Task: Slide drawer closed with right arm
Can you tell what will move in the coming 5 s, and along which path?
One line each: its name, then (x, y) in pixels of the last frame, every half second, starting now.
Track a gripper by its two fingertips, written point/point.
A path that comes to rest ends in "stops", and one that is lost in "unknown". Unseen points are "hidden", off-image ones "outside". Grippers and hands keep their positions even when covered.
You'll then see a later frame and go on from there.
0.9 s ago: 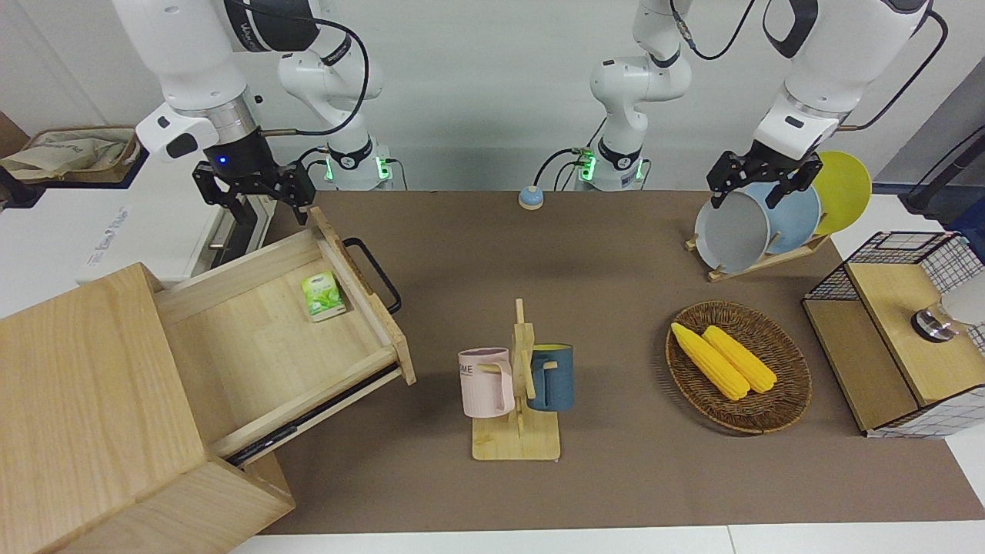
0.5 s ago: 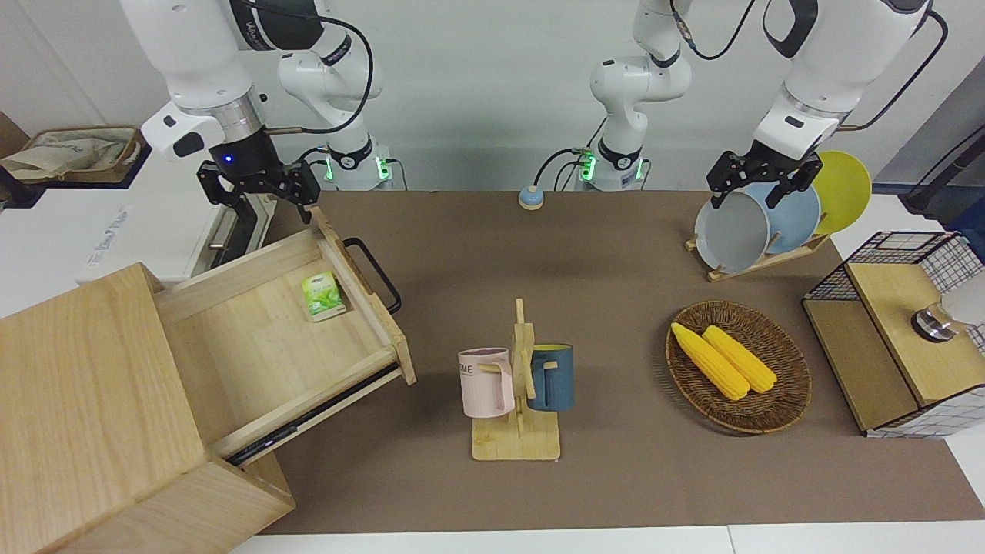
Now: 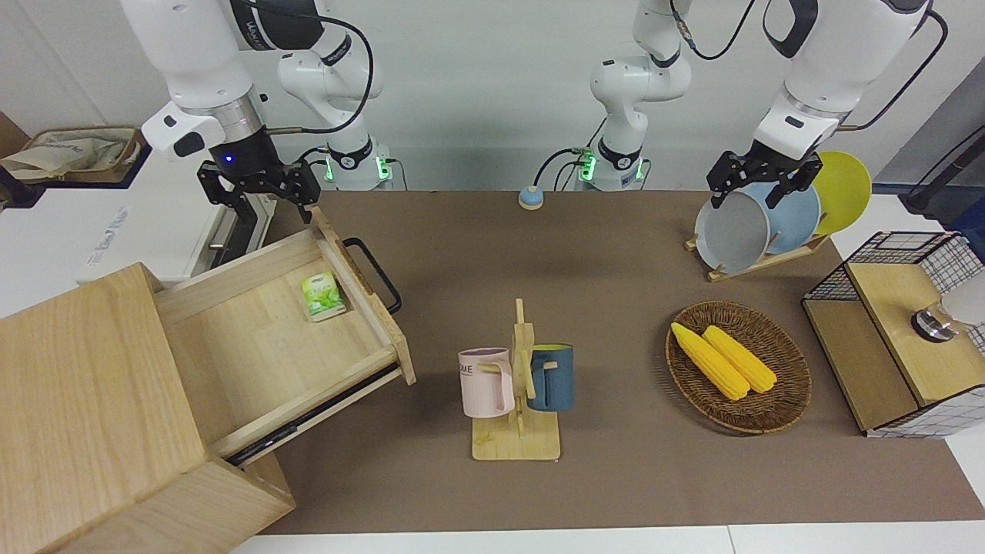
wooden drawer with black handle: (272, 337) (272, 337) (272, 337) (272, 337) (272, 337) (272, 337) (272, 337) (272, 337) (272, 337) (269, 339) (253, 347)
small green packet: (323, 295) (323, 295) (323, 295) (323, 295) (323, 295) (323, 295) (323, 295) (323, 295) (323, 295) (320, 297) (304, 305)
left gripper: (248, 218)/(308, 218) (254, 221)/(302, 221) (269, 218)/(300, 218) (286, 214)/(299, 214) (325, 207)/(329, 207) (386, 208)/(391, 208) (423, 225)/(428, 225) (415, 250)/(420, 249) (406, 275)/(412, 273) (397, 293)/(403, 291) (378, 302)/(384, 299)

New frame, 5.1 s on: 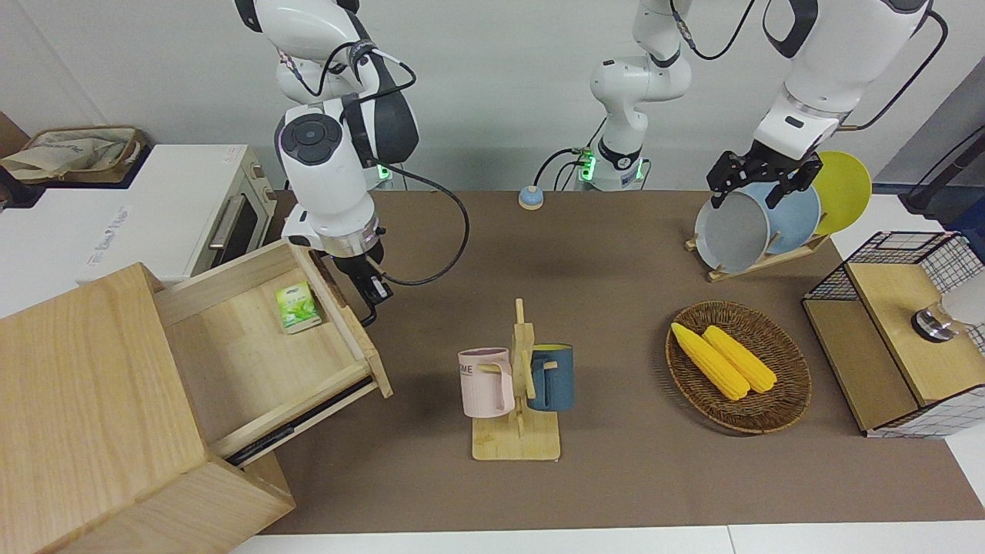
wooden drawer with black handle: (248, 349) (213, 367) (179, 384) (152, 398) (126, 412) (118, 415) stops
small green packet: (299, 308) (263, 324) (229, 340) hidden hidden hidden hidden hidden hidden hidden hidden
left gripper: (371, 305)/(377, 302) (338, 316)/(344, 313) (305, 326)/(311, 323) (274, 333)/(280, 330) (244, 339)/(250, 335) (239, 340)/(245, 337) (261, 333)/(267, 330) (292, 322)/(298, 319) (295, 264)/(301, 262) (283, 223)/(307, 221) (268, 217)/(320, 215)

